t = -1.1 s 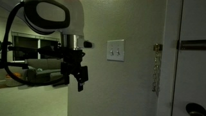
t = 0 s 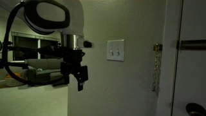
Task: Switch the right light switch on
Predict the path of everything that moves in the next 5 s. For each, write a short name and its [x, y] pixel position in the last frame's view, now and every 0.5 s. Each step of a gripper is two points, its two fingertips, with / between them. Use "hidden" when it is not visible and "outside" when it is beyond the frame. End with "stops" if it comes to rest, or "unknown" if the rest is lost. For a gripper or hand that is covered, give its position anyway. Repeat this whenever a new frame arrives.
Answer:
black two-finger gripper: [67, 83]/[80, 90] [74, 76]/[88, 81] [87, 69]/[99, 71] [93, 66]/[106, 68] [97, 64]/[109, 65] [103, 59]/[116, 59] [109, 56]/[120, 56] [113, 55]/[120, 55] [114, 54]/[120, 54] [114, 53]/[119, 53] [115, 52]/[118, 52]

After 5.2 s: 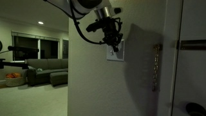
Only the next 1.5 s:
black two-finger gripper: [115, 52]/[117, 51] [115, 46]/[117, 45] [110, 52]/[115, 52] [102, 62]/[112, 63]

